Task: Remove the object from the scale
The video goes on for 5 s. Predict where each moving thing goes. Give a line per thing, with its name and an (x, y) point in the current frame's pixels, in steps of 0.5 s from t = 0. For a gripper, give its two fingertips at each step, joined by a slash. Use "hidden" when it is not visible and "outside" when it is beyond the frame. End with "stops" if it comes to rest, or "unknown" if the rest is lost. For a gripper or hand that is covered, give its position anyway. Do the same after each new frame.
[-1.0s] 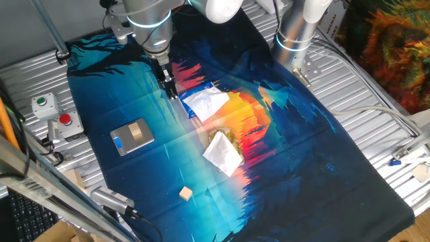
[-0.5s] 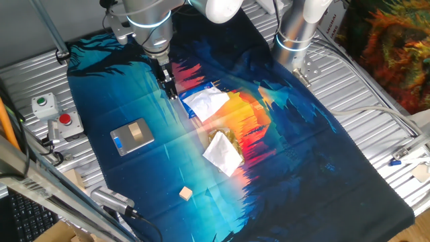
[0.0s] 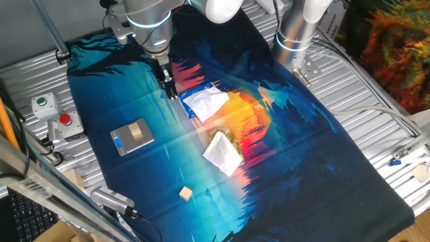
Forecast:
gripper: (171, 99)/(159, 77) (171, 98)/(160, 78) (168, 95)/(163, 85) (166, 90)/(166, 90) (165, 89)/(165, 89) (142, 97)/(142, 97) (118, 114)/(118, 114) (115, 112)/(115, 112) (119, 117)/(118, 114) (132, 130)/(129, 120) (133, 131)/(129, 122)

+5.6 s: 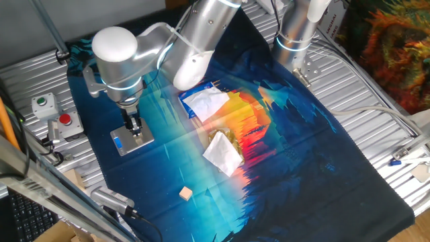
small wooden block: (135, 130) (135, 130) (135, 130) (135, 130) (136, 132) (139, 130) (138, 128) (140, 107) (159, 89) (159, 97) (160, 104)
gripper: (134, 134)/(131, 125) (132, 131)/(130, 124) (135, 131)/(132, 124) (141, 137)/(139, 130) (140, 141)/(138, 134) (142, 137)/(140, 130) (139, 133)/(136, 126) (149, 108)/(146, 102) (159, 99)/(156, 92) (159, 107)/(157, 100) (161, 114)/(158, 108)

